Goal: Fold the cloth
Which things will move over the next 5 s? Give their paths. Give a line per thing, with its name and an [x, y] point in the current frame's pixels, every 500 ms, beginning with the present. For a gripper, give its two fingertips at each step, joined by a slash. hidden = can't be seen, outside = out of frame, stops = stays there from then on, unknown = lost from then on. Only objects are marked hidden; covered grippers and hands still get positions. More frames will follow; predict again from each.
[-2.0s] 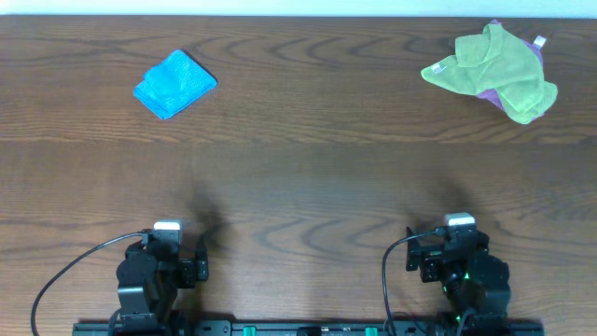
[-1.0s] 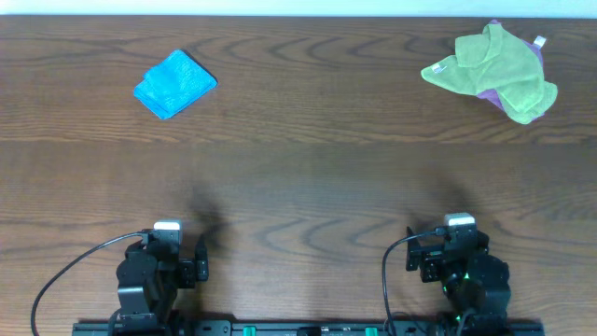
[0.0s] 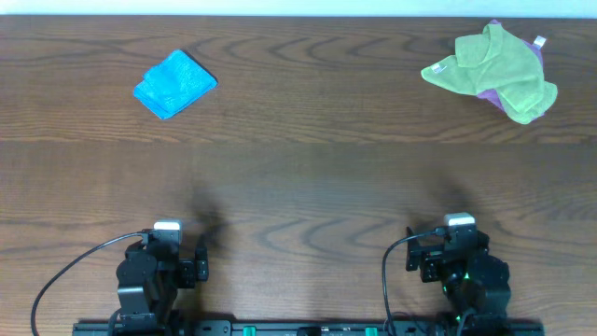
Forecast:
light green cloth: [488, 63] [488, 63] [488, 63] [488, 63] [488, 63] [488, 63] [488, 63] [488, 64] [488, 64] [476, 71] [411, 107]
robot's right gripper: [408, 229]/[456, 223] [434, 209]/[483, 217] [498, 119]/[550, 143] [542, 57]/[591, 84] [525, 66]/[568, 90] [517, 74]/[548, 92] [523, 68]/[549, 84] [521, 70]/[546, 84] [529, 80]/[529, 80] [535, 48]/[535, 48] [464, 62]/[464, 62]

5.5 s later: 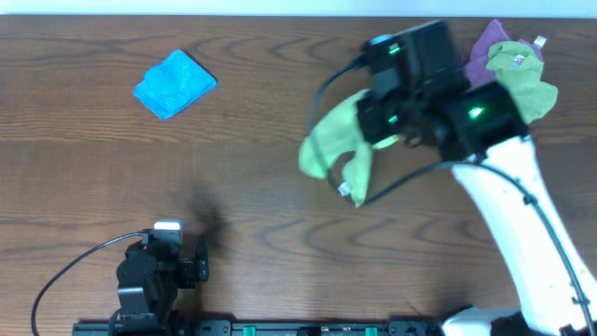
light green cloth: [347, 142] [294, 177] [308, 160] [313, 158] stops
robot's left gripper: [157, 234]/[203, 237] [157, 234]/[203, 237] [157, 234]/[203, 237] [158, 232]/[203, 235] [159, 220]/[205, 222] [199, 195]/[236, 193] [230, 191]/[255, 180] [235, 206]/[259, 192] [235, 204]/[257, 188] [240, 200]/[262, 184] [263, 192]/[264, 192]
robot's right gripper: [352, 112]/[352, 112] [273, 155]/[273, 155] [347, 102]/[380, 93] [368, 100]/[407, 96] [361, 135]/[394, 134] [374, 161]/[403, 160] [382, 173]/[411, 175] stops

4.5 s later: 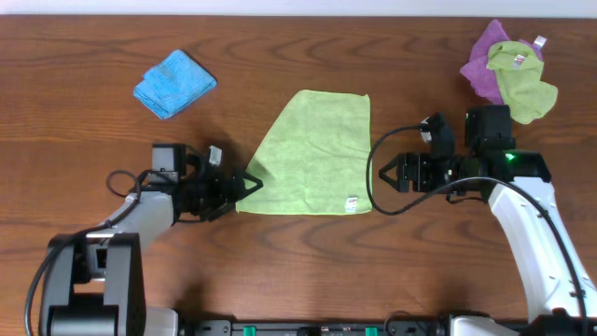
light green cloth: [313, 158] [315, 156] [316, 156] [316, 156] [316, 156] [315, 156] [315, 155] [315, 155] [317, 145] [317, 103] [313, 68]
robot's left gripper: [240, 200]/[262, 184] [263, 192]/[264, 192] [266, 190]/[266, 190] [268, 191]/[268, 191] [269, 191]/[269, 191] [269, 191]/[270, 191] [270, 191]/[270, 191] [271, 189]/[271, 188] [274, 160]/[275, 160] [261, 74]/[261, 74] [255, 23]/[256, 23]
robot's right gripper: [381, 173]/[410, 175] [381, 171]/[410, 173] [371, 196]/[394, 203] [369, 202]/[387, 213] [362, 192]/[378, 203] [345, 196]/[359, 204] [345, 195]/[358, 202] [351, 200]/[351, 200] [357, 162]/[357, 162] [380, 91]/[380, 91] [387, 28]/[387, 28]

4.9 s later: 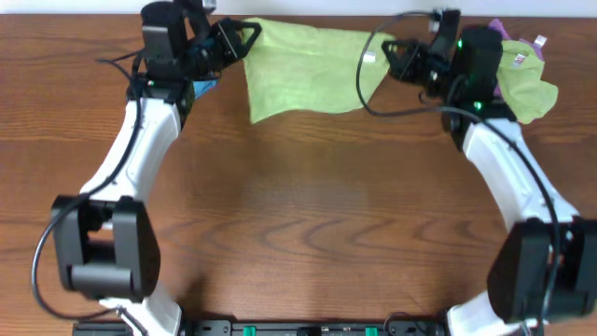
light green cloth: [312, 69] [314, 66] [316, 78] [319, 113] [322, 147] [323, 153] [323, 151] [323, 149] [322, 145] stops
robot's left gripper: [257, 27]/[257, 27] [250, 17]/[250, 16] [256, 100]/[256, 99] [271, 142]/[272, 142] [271, 185]/[271, 184] [271, 211]/[271, 211] [273, 179]/[273, 179] [269, 150]/[269, 150] [269, 134]/[270, 134] [268, 135]/[269, 134] [252, 137]/[274, 129]
robot's right gripper: [384, 40]/[384, 40] [387, 21]/[387, 21] [373, 87]/[373, 87] [379, 117]/[379, 117] [383, 170]/[383, 170] [385, 215]/[385, 215] [389, 172]/[389, 172] [385, 147]/[385, 147] [383, 130]/[383, 130] [381, 126]/[381, 126] [380, 127]/[392, 128]

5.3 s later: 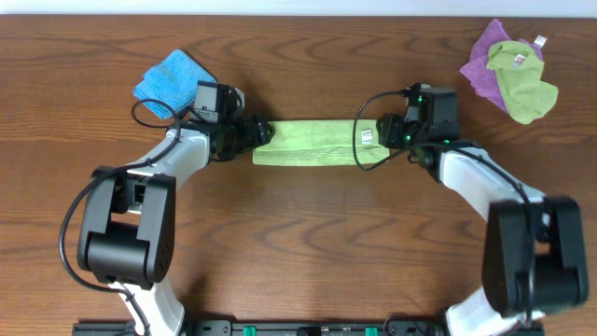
light green cloth: [321, 143] [321, 143] [321, 143] [321, 143] [320, 142] [319, 142] [314, 141] [303, 139] [293, 139] [288, 144] [285, 146]
robot's left gripper: [249, 141]/[274, 131] [261, 117]/[262, 117] [274, 132]/[274, 132] [271, 140]/[272, 140] [271, 141]/[272, 141] [271, 142]/[271, 142] [270, 145]/[271, 145] [271, 145]/[271, 145] [271, 146]/[271, 146] [251, 133]/[252, 133] [239, 126]/[239, 126]
robot's right gripper: [378, 122]/[398, 124] [388, 122]/[413, 131] [390, 146]/[406, 159] [378, 150]/[392, 164] [369, 139]/[381, 154] [365, 141]/[365, 141] [363, 125]/[363, 125] [325, 119]/[325, 119] [293, 136]/[293, 136] [282, 141]/[282, 141] [272, 148]/[279, 147]

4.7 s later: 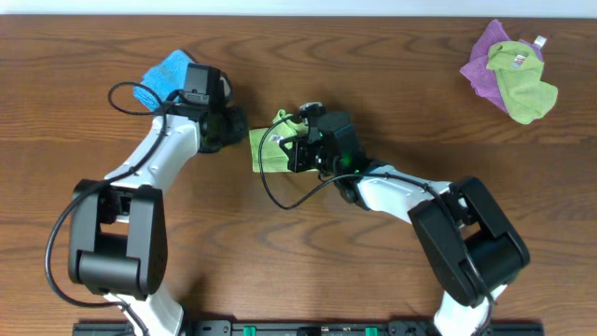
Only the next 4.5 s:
robot's left gripper: [241, 131]/[242, 131] [237, 125]/[237, 125] [229, 121]/[233, 119] [198, 117]/[235, 105] [215, 131]/[249, 119] [232, 160]/[260, 144] [240, 179]/[263, 159] [254, 176]/[276, 156] [254, 169]/[274, 150] [270, 159]/[271, 158]
robot's right gripper: [281, 143]/[281, 143] [262, 156]/[272, 153] [242, 161]/[257, 155] [273, 131]/[303, 124] [349, 135]/[387, 131] [384, 190]/[423, 186] [385, 204]/[422, 203] stops

